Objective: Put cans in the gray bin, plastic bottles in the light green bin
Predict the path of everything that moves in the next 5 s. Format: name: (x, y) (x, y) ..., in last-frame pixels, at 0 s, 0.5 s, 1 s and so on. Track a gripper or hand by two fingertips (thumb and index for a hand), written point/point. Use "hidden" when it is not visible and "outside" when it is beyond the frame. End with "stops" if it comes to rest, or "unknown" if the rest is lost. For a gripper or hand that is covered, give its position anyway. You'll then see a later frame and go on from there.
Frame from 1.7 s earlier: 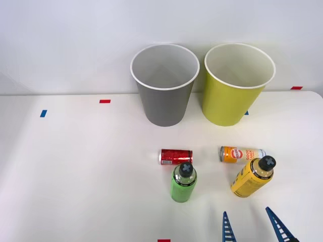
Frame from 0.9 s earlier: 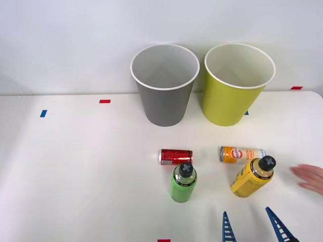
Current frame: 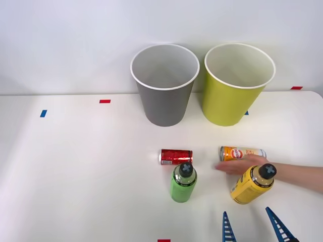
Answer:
red soda can: (176, 157) (176, 155) (176, 153) stops
human hand: (243, 156)/(216, 167) (210, 159)/(189, 166) (193, 158)/(174, 162) (193, 157)/(173, 161) (194, 159)/(175, 162) (198, 161)/(178, 163) (238, 152)/(226, 147) outside outside outside outside

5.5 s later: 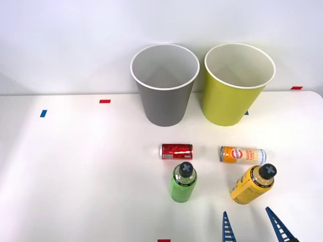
yellow plastic bottle with black cap: (253, 184) (253, 184) (253, 184) (253, 184) (253, 184) (253, 184) (253, 184) (253, 184) (252, 183) (251, 181) (251, 178)
robot gripper with blue fingers: (225, 212)/(267, 207) (225, 212)/(267, 207) (225, 212)/(267, 207) (225, 212)/(268, 207) (233, 209)/(277, 203) (237, 202)/(281, 198) (236, 193)/(279, 189) (233, 178)/(275, 176) (231, 167)/(271, 166) (236, 167)/(266, 166) (242, 164)/(264, 164)

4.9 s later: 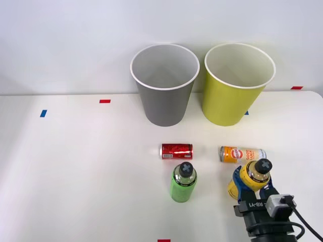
yellow plastic bottle with black cap: (249, 180) (254, 167) (245, 108) (247, 80) (249, 51) (249, 29) (242, 41) (232, 88) (239, 89) stops
robot gripper with blue fingers: (240, 166)/(262, 166) (245, 154)/(268, 154) (235, 95)/(259, 95) (239, 66)/(262, 66) (242, 36)/(264, 36) (243, 12)/(265, 12) (232, 10)/(263, 14) (223, 12)/(260, 14) (233, 31)/(273, 34) (257, 92)/(298, 96) (268, 140)/(310, 147)

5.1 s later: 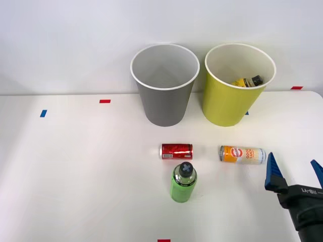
robot gripper with blue fingers: (271, 153)/(313, 160) (269, 168)/(313, 174) (267, 184)/(313, 187) (251, 199)/(295, 197) (247, 207)/(291, 203) (244, 215)/(288, 210) (243, 220)/(287, 214) stops

